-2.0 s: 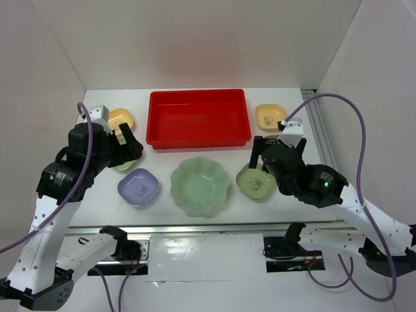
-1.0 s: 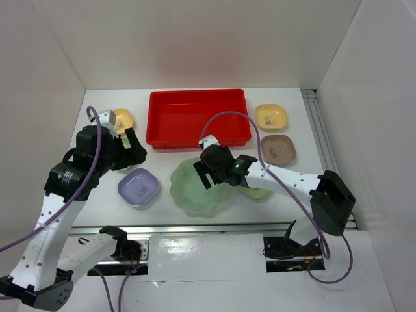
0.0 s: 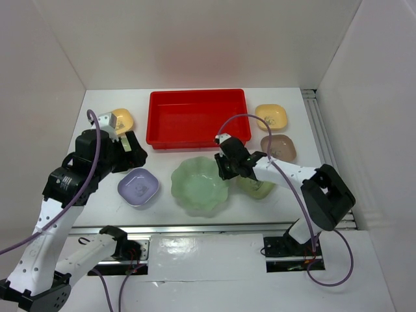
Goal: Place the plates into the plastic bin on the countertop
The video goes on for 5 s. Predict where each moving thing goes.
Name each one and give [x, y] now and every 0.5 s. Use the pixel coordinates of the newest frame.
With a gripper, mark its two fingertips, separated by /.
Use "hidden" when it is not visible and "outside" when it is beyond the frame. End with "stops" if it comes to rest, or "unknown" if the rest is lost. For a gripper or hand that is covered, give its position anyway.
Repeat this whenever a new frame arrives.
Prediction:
large green scalloped plate: [200, 184] [200, 176] [207, 155] [200, 116] [197, 99] [198, 114] stops
robot's left gripper: [123, 157]/[146, 153] [121, 157]/[145, 153] [120, 157]/[144, 152] [120, 158]/[144, 153] [125, 164]/[149, 160] [126, 163]/[150, 159] [127, 163]/[151, 160] [138, 166]/[160, 164] [198, 174]/[215, 176] [224, 174]/[242, 177] [229, 175]/[242, 177]
robot's right gripper: [221, 175]/[224, 173] [222, 168]/[222, 168] [233, 144]/[233, 144] [224, 119]/[224, 119] [219, 104]/[219, 104] [219, 116]/[219, 116] [214, 113]/[224, 119] [208, 95]/[224, 99] [249, 92]/[274, 97] [251, 110]/[276, 113] [251, 113]/[276, 116]

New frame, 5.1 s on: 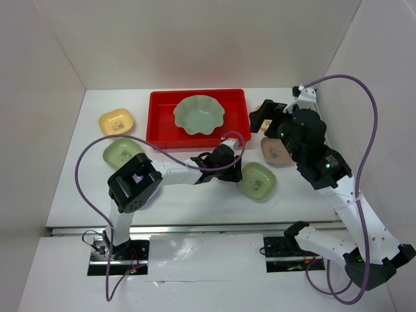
green square plate: [255, 180] [252, 183] [235, 131] [197, 107] [198, 106] [198, 113] [199, 116] stops
robot's left gripper: [230, 175]/[241, 177] [236, 179]/[236, 179] [218, 136]/[218, 136] [177, 113]/[177, 113] [182, 113]/[182, 113] [183, 117]/[186, 116] [182, 118]/[190, 114] [180, 116]/[196, 107] [179, 101]/[198, 94] [178, 116]/[198, 110] [172, 114]/[193, 109]
robot's right gripper: [251, 113]/[276, 116] [253, 115]/[278, 118] [260, 123]/[284, 128] [281, 134]/[301, 146] [288, 155]/[304, 170] [285, 159]/[299, 175] [283, 162]/[297, 178] [282, 166]/[295, 182] [282, 166]/[295, 182] [284, 154]/[296, 170] [284, 159]/[291, 169]

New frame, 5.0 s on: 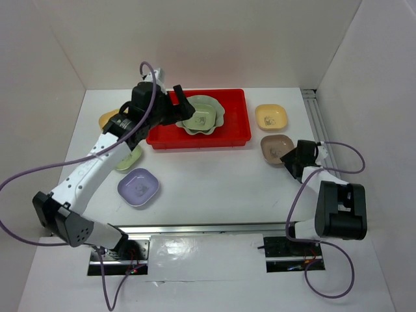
brown square plate: [278, 149] [279, 151] [282, 142] [242, 120] [207, 103] [197, 102] [199, 108] [199, 114] stops
robot's left gripper: [173, 114]/[193, 109] [166, 116]/[187, 111] [166, 122]/[188, 117] [151, 136]/[173, 127] [140, 155]/[163, 147] [140, 160]/[162, 155] [141, 160]/[163, 155] [141, 159]/[163, 154] [141, 160]/[163, 155] stops
robot's right gripper: [284, 159]/[292, 169] [290, 165]/[290, 166] [299, 154]/[299, 154] [272, 104]/[272, 104] [220, 103]/[220, 103] [214, 99]/[214, 99] [214, 105]/[215, 105] [207, 104]/[218, 106] [237, 84]/[257, 90] [281, 114]/[299, 122] [280, 117]/[294, 121]

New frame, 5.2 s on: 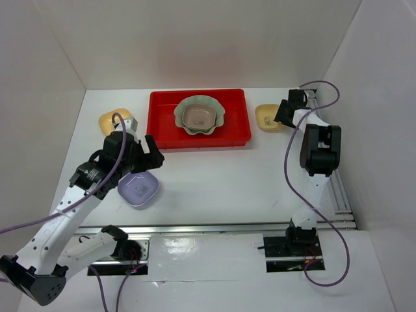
yellow square plate: [271, 117] [273, 116] [256, 106] [234, 96] [213, 101] [201, 104] [199, 110] [199, 115] stops
robot's left gripper: [141, 161]/[163, 157] [140, 161]/[162, 156] [140, 161]/[162, 156] [139, 160]/[161, 155] [137, 160]/[159, 155] [137, 160]/[159, 155] [136, 160]/[158, 155] [136, 160]/[158, 155] [131, 172]/[151, 161] [133, 209]/[147, 191] [131, 214]/[143, 196]
robot's right gripper: [279, 121]/[292, 126] [287, 124]/[288, 124] [288, 97]/[288, 97] [244, 110]/[244, 110] [222, 113]/[222, 113] [217, 113]/[217, 113] [210, 113]/[215, 115] [205, 106]/[218, 113] [203, 104]/[226, 108] [214, 120]/[237, 119] [213, 126]/[234, 124]

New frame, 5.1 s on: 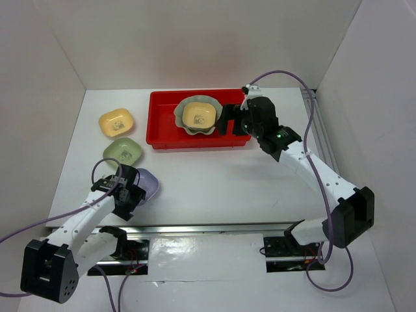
purple square plate: [138, 187] [146, 182] [154, 174] [175, 125] [195, 99] [199, 107] [199, 113] stops
green square plate: [123, 153] [123, 153] [123, 153] [123, 153] [123, 153] [123, 153] [123, 153] [123, 153] [123, 153] [122, 153] [113, 139]
robot's left gripper: [132, 215]/[142, 199] [136, 204]/[137, 203] [138, 191]/[139, 190] [157, 140]/[158, 140] [180, 101]/[181, 100] [182, 111]/[183, 110] [182, 115]/[189, 111] [108, 136]/[121, 120] [100, 165]/[111, 149] [109, 171]/[112, 166] [102, 169]/[102, 169]
robot's right gripper: [216, 124]/[237, 122] [221, 119]/[242, 118] [229, 114]/[250, 114] [247, 104]/[268, 107] [260, 103]/[282, 106] [263, 103]/[285, 106] [263, 103]/[285, 106] [257, 105]/[279, 107] [254, 107]/[275, 108] stops

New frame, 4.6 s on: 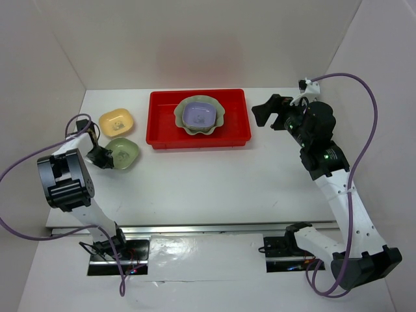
green square plate: [121, 153] [111, 134] [162, 92] [192, 99] [199, 101] [199, 113] stops
yellow square plate: [116, 122] [116, 122] [116, 122] [116, 122] [116, 122] [116, 122] [116, 122] [116, 122] [116, 122] [115, 123] [109, 116]
robot's left gripper: [111, 167]/[111, 167] [100, 156]/[100, 156] [147, 99]/[147, 99] [182, 102]/[182, 102] [184, 103]/[184, 103] [178, 105]/[191, 104] [138, 80]/[157, 70] [93, 132]/[105, 116] [92, 130]/[104, 116] [100, 138]/[105, 131] [100, 126]/[100, 126]
robot's right gripper: [254, 107]/[275, 108] [253, 107]/[275, 108] [263, 103]/[285, 106] [274, 98]/[296, 103] [273, 99]/[295, 104] [272, 99]/[294, 105] [269, 100]/[290, 105] [262, 106]/[284, 110] stops

